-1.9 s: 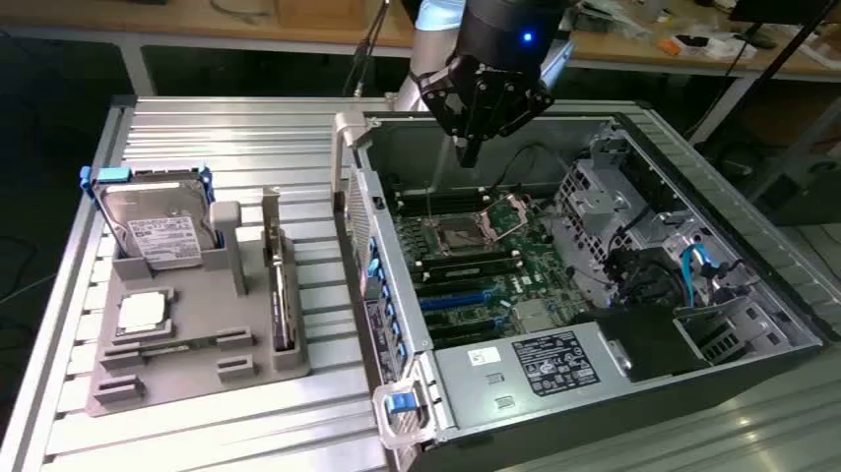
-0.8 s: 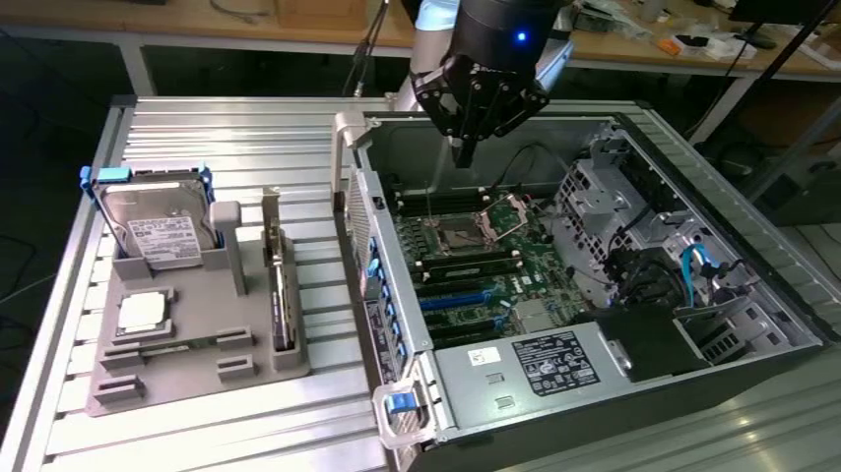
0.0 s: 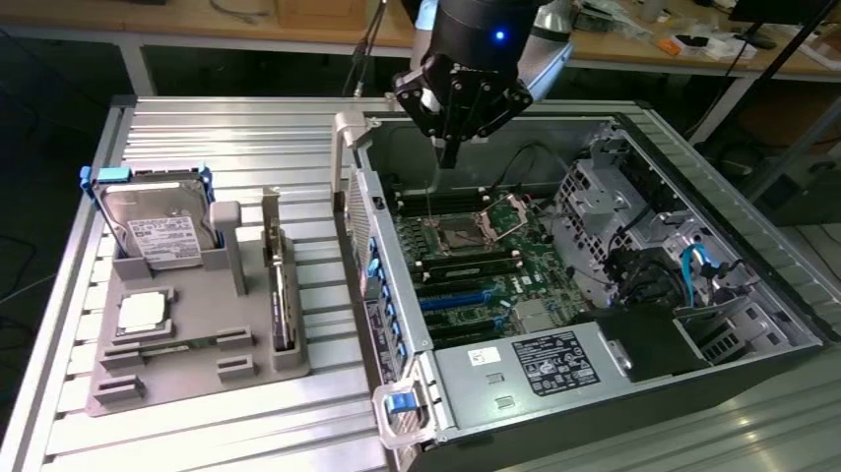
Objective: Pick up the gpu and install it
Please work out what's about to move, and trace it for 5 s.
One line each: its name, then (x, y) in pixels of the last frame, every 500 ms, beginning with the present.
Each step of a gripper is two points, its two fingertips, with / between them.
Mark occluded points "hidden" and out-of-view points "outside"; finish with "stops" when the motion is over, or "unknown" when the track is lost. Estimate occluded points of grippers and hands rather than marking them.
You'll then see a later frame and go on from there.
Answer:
gripper: (446, 162)/(445, 162) (433, 163)/(433, 163) (413, 164)/(413, 164) (399, 165)/(399, 165) (385, 165)/(384, 165) (370, 166)/(370, 166) (355, 167)/(355, 167) (340, 168)/(339, 168) (324, 169)/(323, 169) (308, 171)/(307, 171) (288, 172)/(288, 172)

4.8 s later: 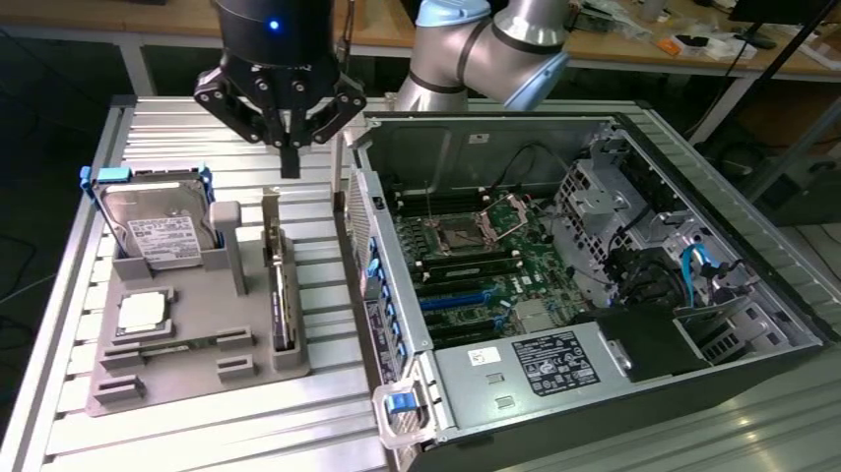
gripper: (296, 171)/(296, 172) (278, 173)/(277, 173) (262, 175)/(262, 175) (256, 175)/(255, 175) (256, 175)/(255, 175) (256, 175)/(255, 175) (256, 175)/(254, 175) (270, 175)/(240, 175) (276, 176)/(230, 178) (276, 184)/(231, 187) (277, 197)/(233, 200)

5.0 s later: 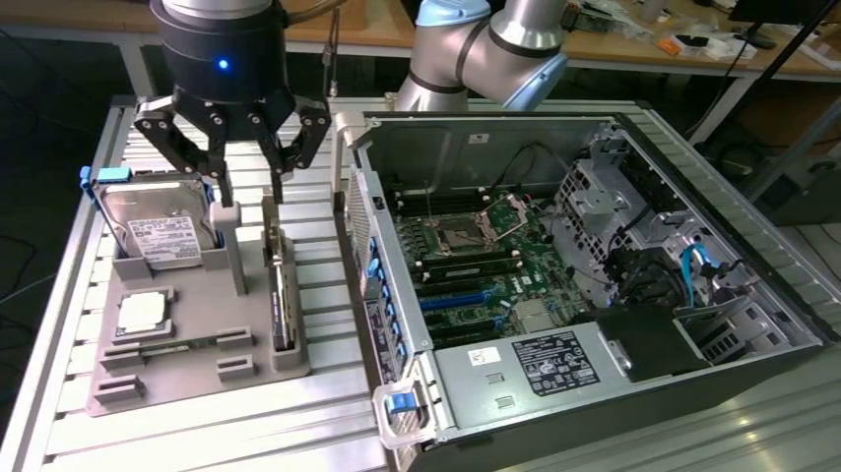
gripper: (277, 197)/(233, 200) (278, 205)/(234, 209) (279, 213)/(236, 217) (280, 221)/(238, 224) (282, 229)/(239, 233) (282, 239)/(241, 243) (284, 250)/(243, 254) (289, 255)/(248, 259) (294, 260)/(255, 264) (298, 266)/(259, 271) (300, 272)/(262, 276)

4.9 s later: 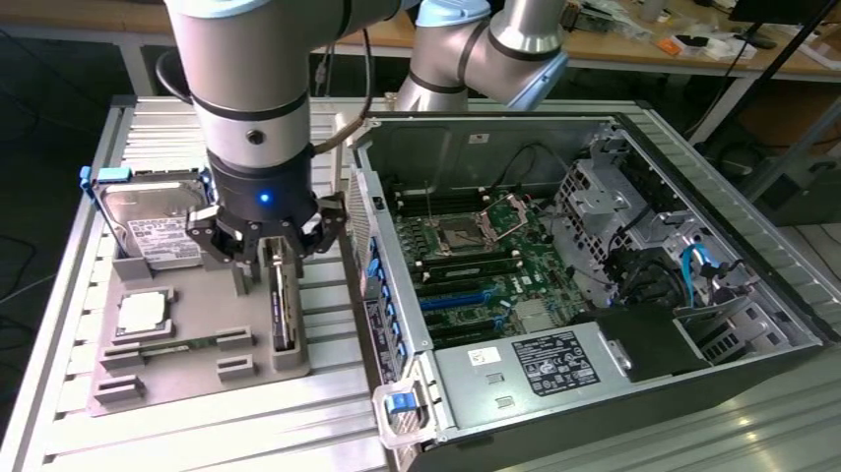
gripper: (299, 271)/(261, 275) (301, 276)/(264, 281) (302, 281)/(265, 286) stops

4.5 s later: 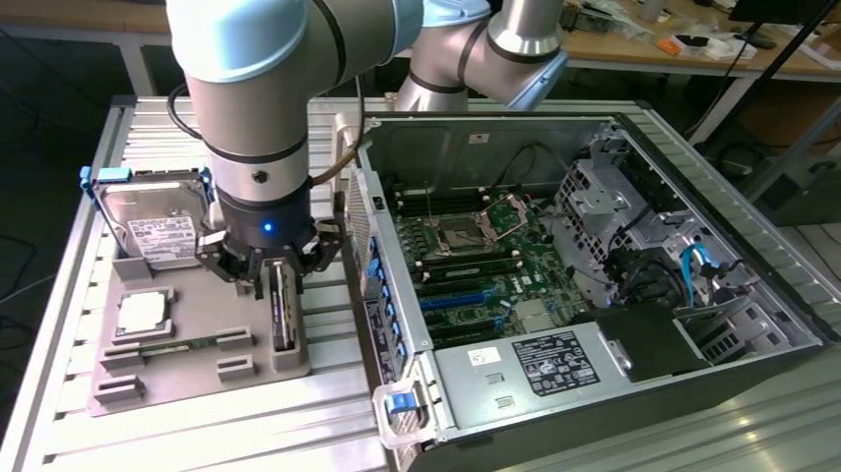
gripper: (300, 287)/(264, 292) (300, 287)/(264, 292) (293, 288)/(271, 291) (290, 289)/(275, 291) (290, 289)/(275, 291) (290, 286)/(274, 288) (290, 283)/(274, 286) (289, 280)/(273, 283) (289, 276)/(273, 278) stops

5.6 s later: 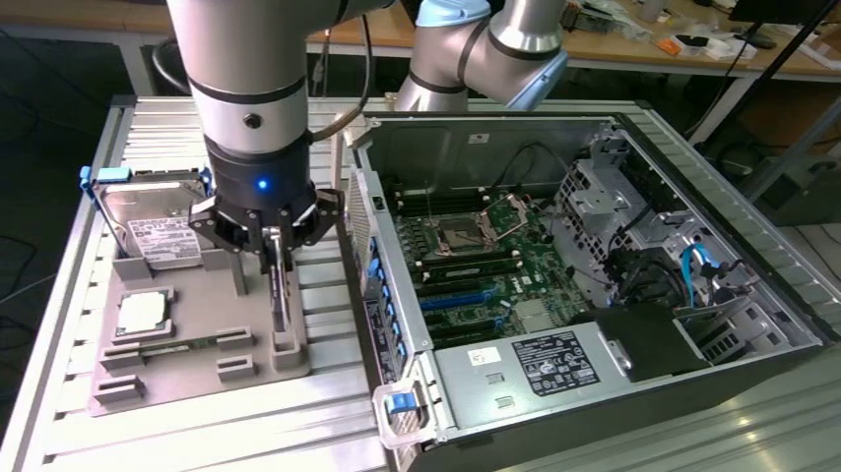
graphics card: (276, 262) (274, 250) (272, 236) (270, 220) (268, 203) (267, 184) (265, 161) (263, 144) (261, 131) (275, 131) (284, 131)
gripper: (288, 265)/(271, 267) (287, 253)/(269, 255) (285, 238)/(267, 240) (283, 222)/(265, 223) (281, 203)/(262, 205) (280, 184)/(259, 186) (277, 163)/(256, 164) (275, 139)/(253, 140) (275, 134)/(253, 135) (283, 134)/(261, 134) (303, 133)/(282, 134)

